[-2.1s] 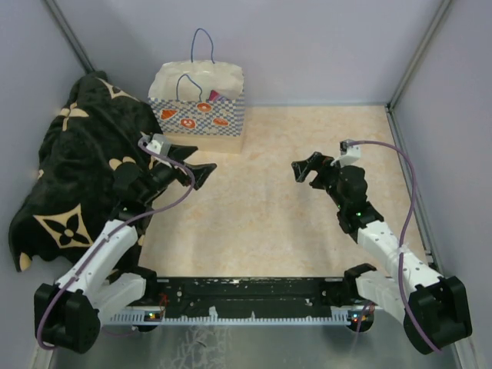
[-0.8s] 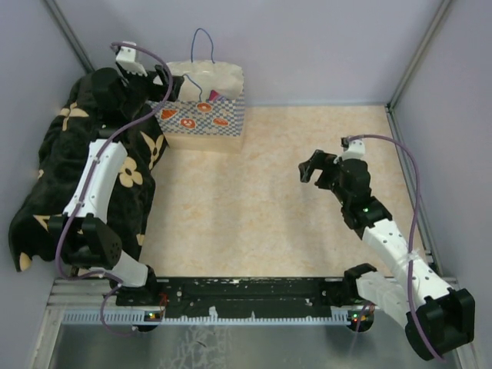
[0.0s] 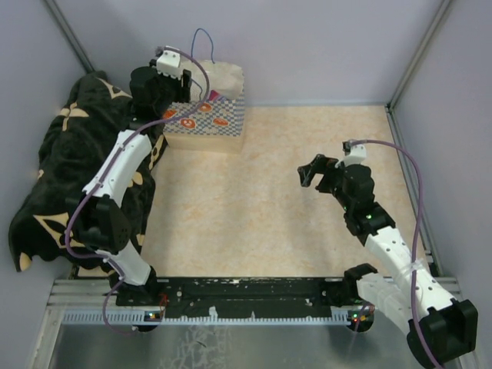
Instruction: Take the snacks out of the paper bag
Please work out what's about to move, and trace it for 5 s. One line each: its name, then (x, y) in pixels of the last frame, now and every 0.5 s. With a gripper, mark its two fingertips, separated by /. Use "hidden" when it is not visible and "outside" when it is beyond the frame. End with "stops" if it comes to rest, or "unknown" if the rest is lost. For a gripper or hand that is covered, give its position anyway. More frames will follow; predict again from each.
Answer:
blue checkered paper bag: (199, 106) (202, 110) (206, 117) (209, 124) (211, 134) (215, 148) (217, 158) (218, 165) (210, 161) (202, 158) (204, 161)
purple candy packet: (220, 99) (221, 104) (224, 114) (227, 122) (228, 131) (232, 144) (236, 151) (239, 157) stops
purple candy packet: (214, 97) (212, 103) (212, 113) (214, 123) (216, 132) (219, 145) (223, 154) (226, 160) stops
green snack packet: hidden hidden hidden (205, 132) (206, 141) (209, 153) (212, 161) (214, 166) (212, 164) stops
orange snack packet: hidden hidden hidden (196, 142) (200, 152) (204, 164) (206, 171) (207, 177) (202, 172) (197, 168) (196, 168)
robot's left gripper: (173, 75)/(192, 81) (193, 99)/(193, 99) (216, 144)/(216, 144) (233, 190)/(233, 190) (234, 206)/(234, 206) (240, 224)/(240, 224) (247, 238)/(247, 238) (249, 240)/(249, 240) (249, 239)/(249, 239) (220, 211)/(243, 220) (146, 184)/(173, 170)
robot's right gripper: (300, 167)/(324, 171) (295, 169)/(318, 172) (290, 173)/(313, 175) (298, 174)/(322, 176) (295, 173)/(319, 176) (292, 174)/(316, 175) (253, 169)/(277, 161) (248, 147)/(262, 142) (246, 144)/(255, 141) (257, 143)/(257, 143) (259, 143)/(259, 143)

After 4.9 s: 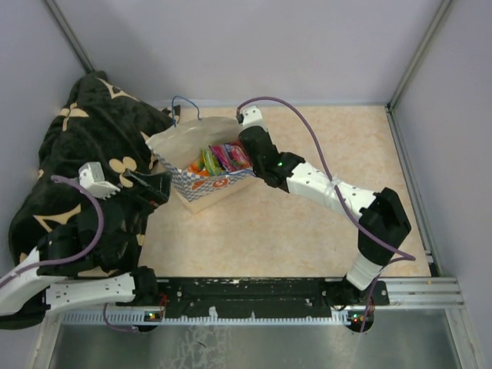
blue checkered paper bag: (204, 161) (204, 161) (208, 163) (211, 164) (211, 163) (213, 156) (228, 120) (247, 130) (248, 156) (242, 156) (224, 155)
purple candy packet: (238, 157) (238, 157) (240, 157) (242, 157) (242, 156) (241, 150) (250, 122) (264, 133) (262, 160) (255, 168) (239, 167)
purple candy packet: (223, 158) (223, 158) (224, 159) (225, 159) (224, 157) (224, 150) (238, 120) (251, 132) (253, 161) hidden hidden
green snack packet: (211, 162) (211, 162) (211, 162) (210, 162) (209, 161) (208, 152) (224, 121) (240, 129) (243, 157) hidden hidden
orange snack packet: (196, 168) (196, 168) (197, 168) (196, 167) (195, 166) hidden hidden (233, 140) (220, 153) hidden hidden
robot's left gripper: (151, 185)/(173, 173) (127, 164)/(158, 148) (145, 145)/(171, 133) (152, 167)/(176, 158) (165, 163)/(165, 163) (169, 153)/(169, 153) (191, 102)/(191, 102) (224, 128)/(224, 128) (209, 164)/(209, 164) (208, 178)/(208, 178) (205, 181)/(205, 181)
robot's right gripper: (260, 143)/(260, 142) (259, 144)/(259, 144) (263, 144)/(263, 144) (265, 145)/(265, 145) (264, 145)/(264, 145) (262, 141)/(262, 141) (271, 115)/(271, 115) (284, 134)/(284, 134) (295, 168)/(295, 168) (290, 175)/(291, 175) (273, 161)/(273, 161)

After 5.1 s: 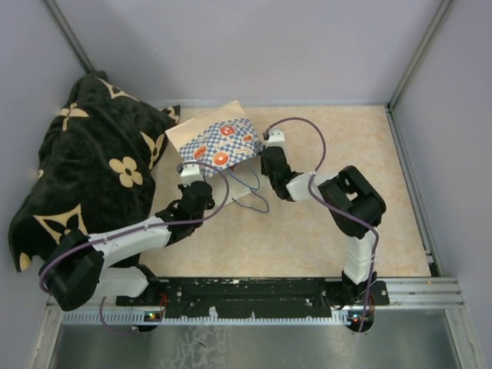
blue checkered paper bag: (217, 155) (204, 155) (206, 153) (209, 152) (212, 155) stops
purple candy packet: (233, 166) hidden (239, 164) (241, 166) (245, 165) hidden hidden hidden hidden hidden hidden
robot's left gripper: (204, 186)/(204, 186) (202, 195)/(212, 193) (196, 192)/(222, 197) (216, 180)/(241, 193) (208, 179)/(233, 190) (207, 179)/(233, 191) (251, 180)/(269, 201) (264, 174)/(264, 174) (236, 142)/(255, 158) (260, 169)/(273, 194) (270, 182)/(270, 182)
robot's right gripper: (266, 159)/(266, 159) (248, 153)/(258, 151) (259, 177)/(280, 181) (254, 184)/(269, 190) (266, 173)/(281, 181) (257, 167)/(267, 174) (255, 168)/(263, 175) (254, 169)/(263, 176) (254, 164)/(263, 171) stops

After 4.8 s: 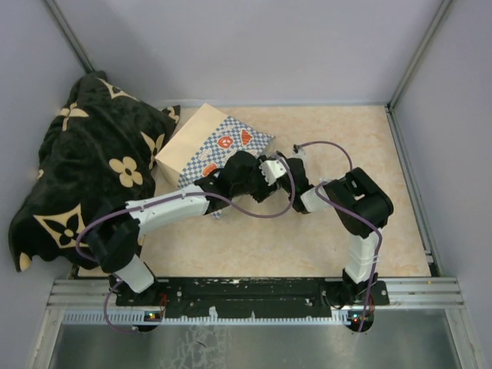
purple candy packet: hidden hidden (243, 166) (243, 166) (243, 166) (241, 167) (241, 167) (252, 179) (293, 187) (333, 178) (321, 187)
robot's left gripper: (269, 175)/(276, 190) (268, 170)/(268, 170) (252, 145)/(252, 145) (247, 139)/(247, 139) (242, 134)/(242, 134) (240, 131)/(240, 131) (239, 131)/(239, 131) (233, 128)/(233, 128) (223, 124)/(223, 124) (220, 123)/(220, 123) (219, 125)/(219, 125)
robot's right gripper: (254, 164)/(262, 171) (259, 169)/(267, 176) (261, 170)/(269, 178) (260, 165)/(268, 172) (257, 161)/(263, 167) (253, 157)/(260, 163) (250, 158)/(254, 162) (260, 174)/(261, 174) (304, 182)/(305, 182) (341, 162)/(341, 162) (311, 175)/(324, 171)

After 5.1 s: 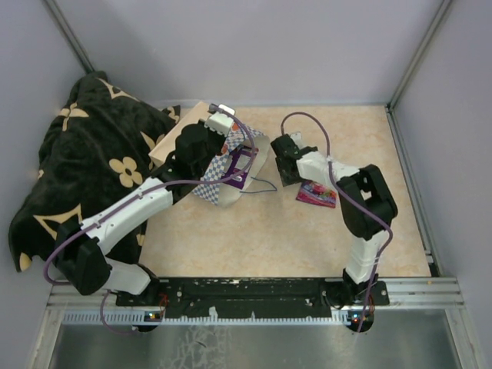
purple candy packet: (317, 190) (317, 190) (326, 168) (332, 134) stops
purple candy packet: (239, 167) (239, 167) (239, 167) (239, 167) (238, 167) (238, 167) (237, 167) (236, 167) (235, 167) (239, 169) (259, 173)
robot's right gripper: (296, 180)/(320, 174) (306, 180)/(327, 189) (313, 170)/(335, 178) (319, 134)/(340, 138) (311, 131)/(331, 141) (248, 175)/(263, 183) (242, 169)/(259, 177) (235, 156)/(251, 159) (237, 162)/(250, 167) (241, 168)/(241, 168) (259, 166)/(259, 166)

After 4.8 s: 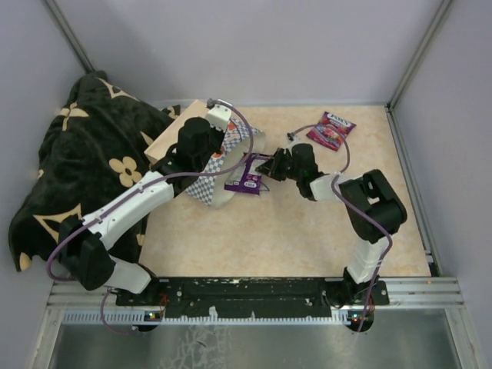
purple candy packet: (249, 173) (280, 172) (289, 170) (289, 169) (288, 170) (289, 167) (302, 163) stops
robot's right gripper: (257, 169)/(257, 169) (284, 163)/(284, 163) (293, 164)/(309, 159) (289, 160)/(314, 159) (281, 166)/(300, 152) (282, 171)/(301, 157) (295, 161)/(315, 174) (295, 150)/(318, 161) (285, 178)/(302, 161) (287, 175)/(295, 155) (290, 173)/(303, 156)

